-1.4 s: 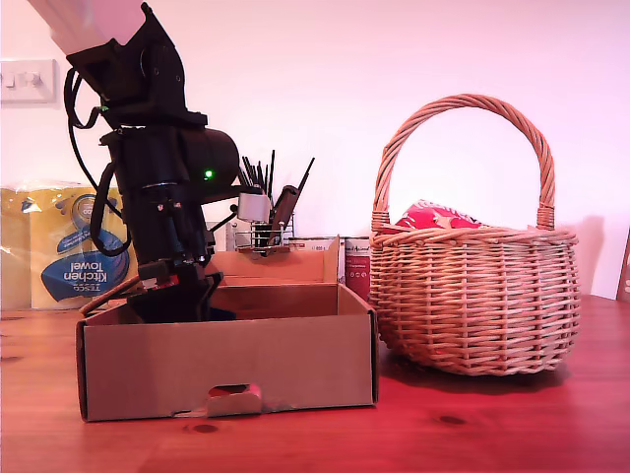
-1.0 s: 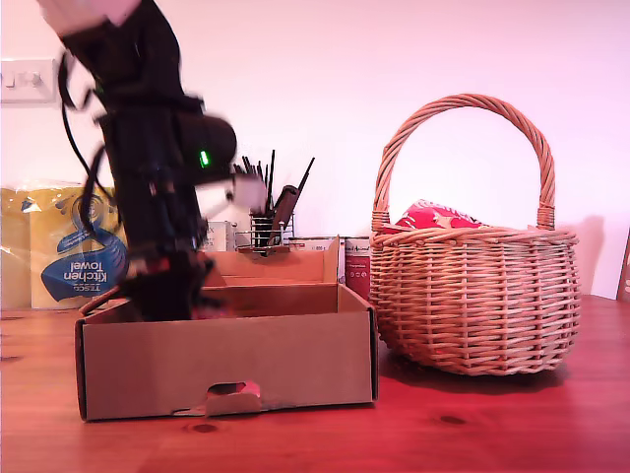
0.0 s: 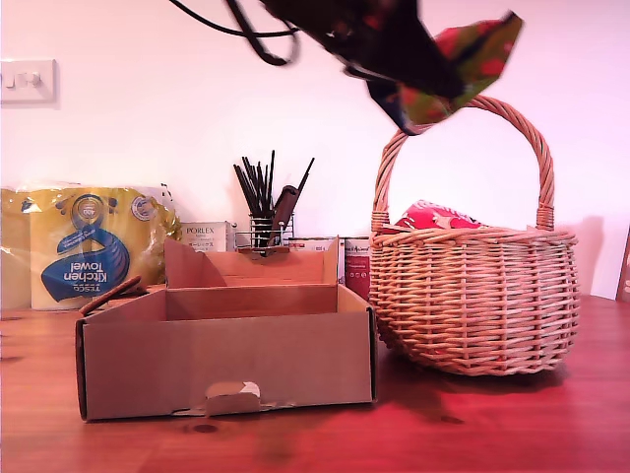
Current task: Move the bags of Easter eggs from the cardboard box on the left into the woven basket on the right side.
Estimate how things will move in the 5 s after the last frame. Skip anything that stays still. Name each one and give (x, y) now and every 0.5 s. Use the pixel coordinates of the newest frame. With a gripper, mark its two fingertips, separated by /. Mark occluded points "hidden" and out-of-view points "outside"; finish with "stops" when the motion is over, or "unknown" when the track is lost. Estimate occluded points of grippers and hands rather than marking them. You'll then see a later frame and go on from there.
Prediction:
blue, red and green Easter egg bag: (443, 75) (497, 157) (486, 204) (482, 221) (481, 219) stops
red and white Easter egg bag: (443, 227) (443, 227) (444, 238) (444, 240) hidden hidden hidden hidden hidden hidden hidden
black robot gripper: (456, 97)/(464, 87) (508, 174)/(513, 164) (514, 210)/(518, 202) (542, 231)/(472, 225) (498, 211)/(443, 199) (454, 192)/(414, 174) (378, 156)/(352, 135) (178, 56)/(157, 44) outside outside (40, 63)/(47, 53)

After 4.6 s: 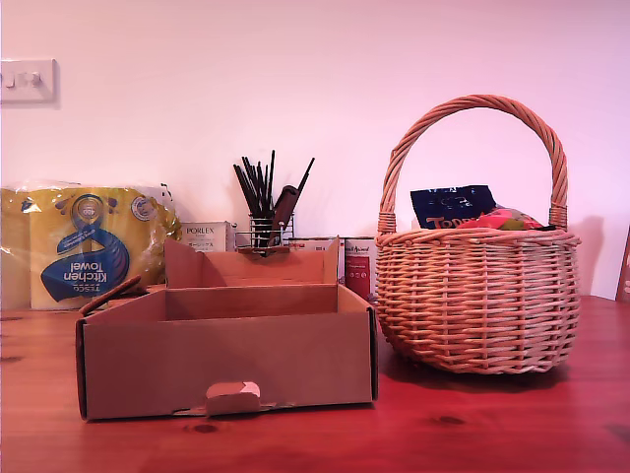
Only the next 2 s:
black robot gripper: outside (40, 63)/(47, 53) (41, 84)/(49, 73) outside outside

